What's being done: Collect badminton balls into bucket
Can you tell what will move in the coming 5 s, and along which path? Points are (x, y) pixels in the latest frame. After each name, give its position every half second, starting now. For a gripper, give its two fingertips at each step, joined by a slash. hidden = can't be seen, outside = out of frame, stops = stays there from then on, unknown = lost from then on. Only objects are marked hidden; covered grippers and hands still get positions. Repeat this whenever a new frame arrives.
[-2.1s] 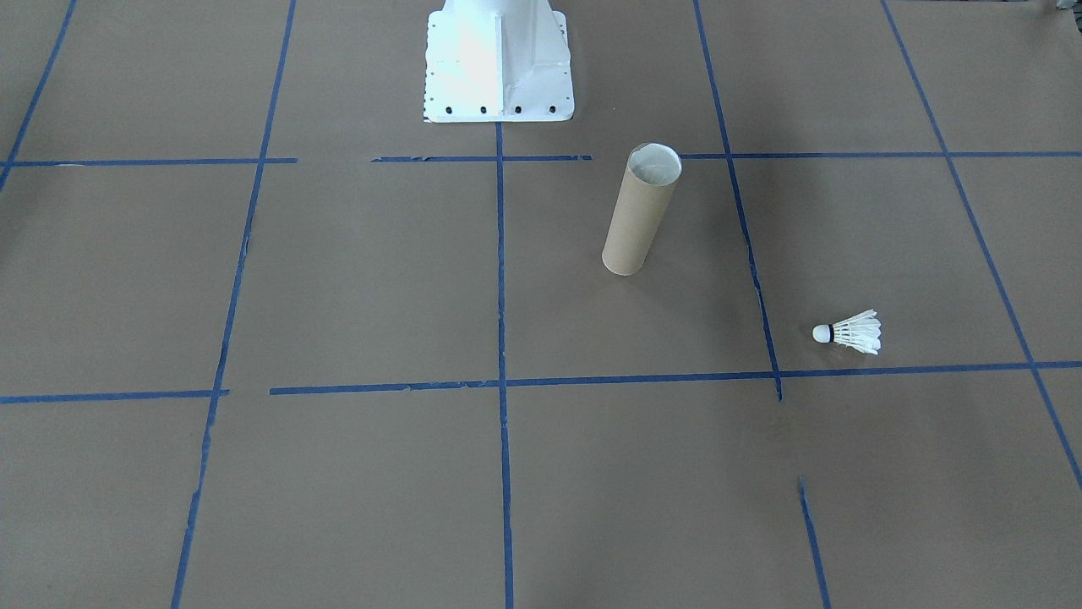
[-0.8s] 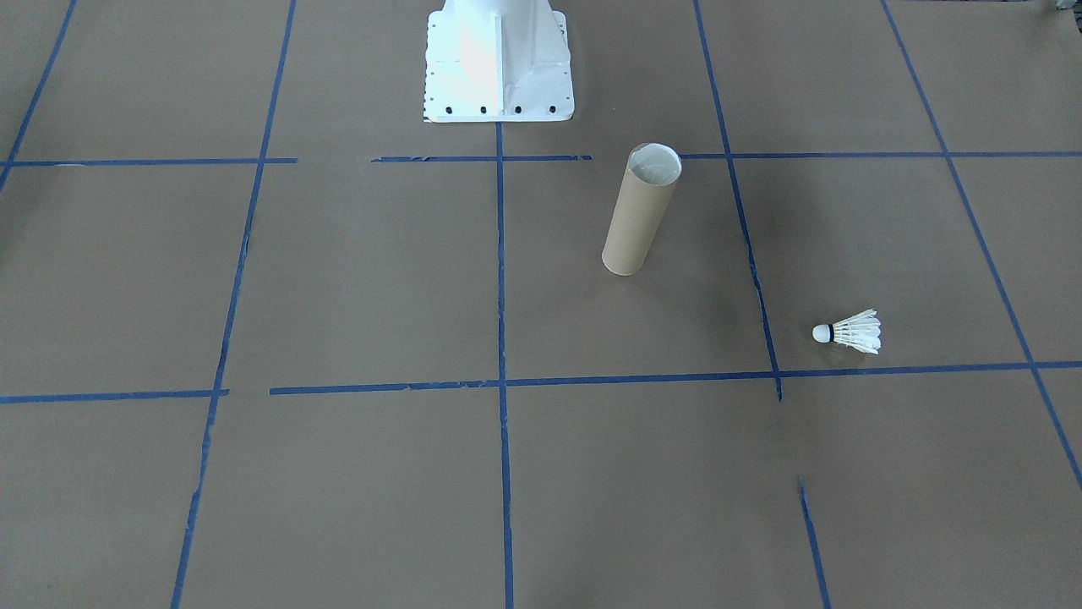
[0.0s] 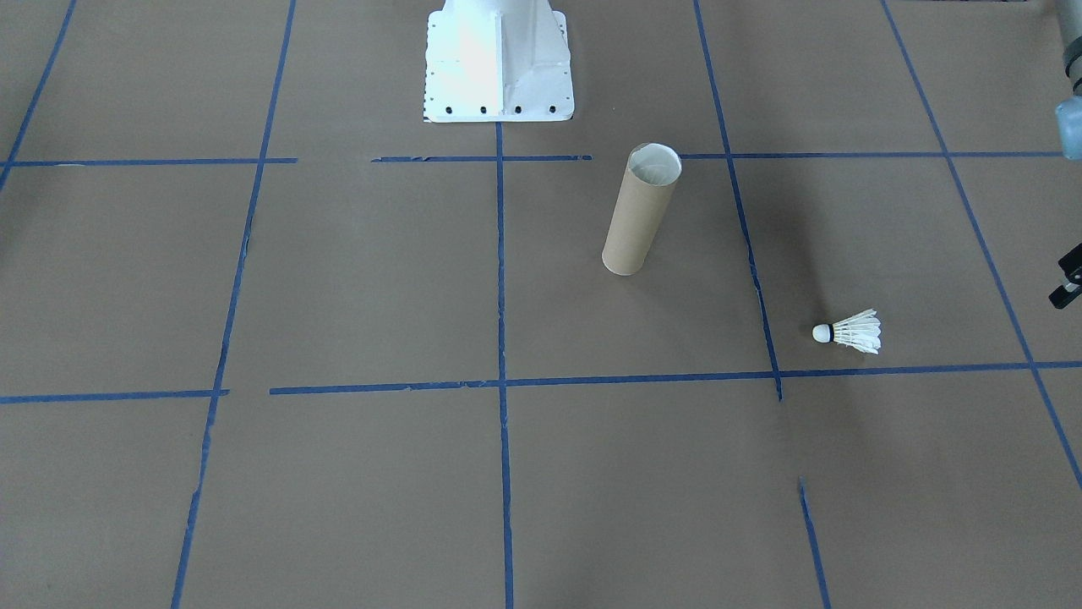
white shuttlecock: (852, 333) (852, 333) (852, 333) (852, 333) (852, 333) (850, 326) (849, 319) (847, 312) (843, 263) (839, 215) (800, 163)
black two-finger gripper: (1053, 303)/(1080, 321) (986, 308)/(1020, 325) (918, 313)/(961, 329) (875, 319)/(917, 335) (842, 324)/(880, 339) (844, 321)/(872, 331) (845, 317)/(864, 323) (847, 312)/(855, 314) (836, 263)/(844, 265) (825, 215)/(834, 217) (781, 166)/(789, 168)

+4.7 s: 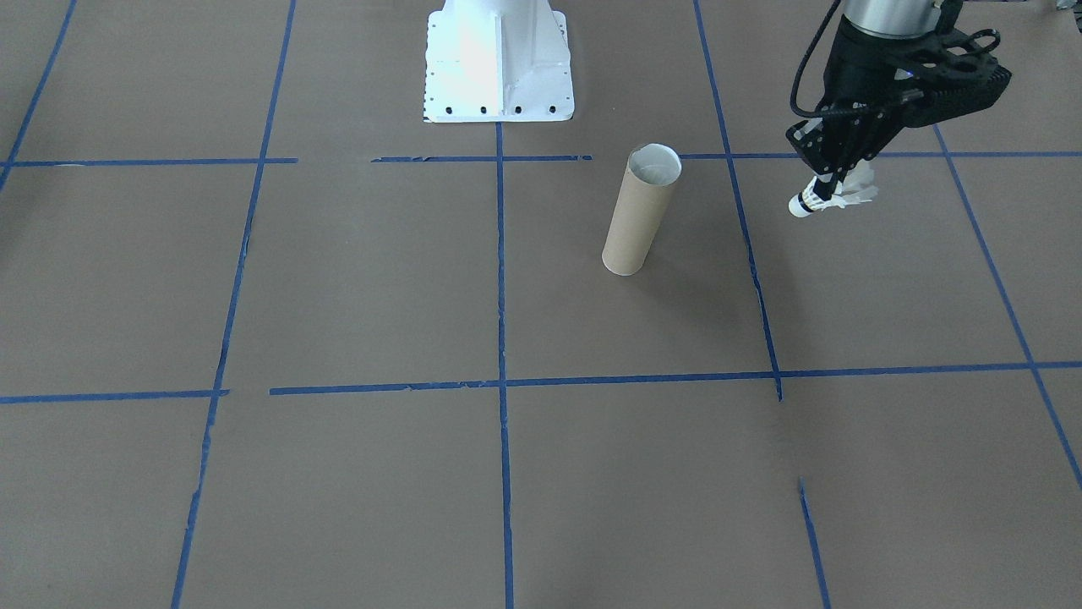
white shuttlecock: (837, 191) (765, 137) (720, 125) (692, 142) (673, 155) (653, 169) stops
black two-finger gripper: (820, 191)/(828, 193) (744, 143)/(752, 144) (695, 134)/(704, 135) (667, 150)/(681, 149) (647, 165)/(682, 150) (628, 181)/(683, 151) outside outside outside outside outside

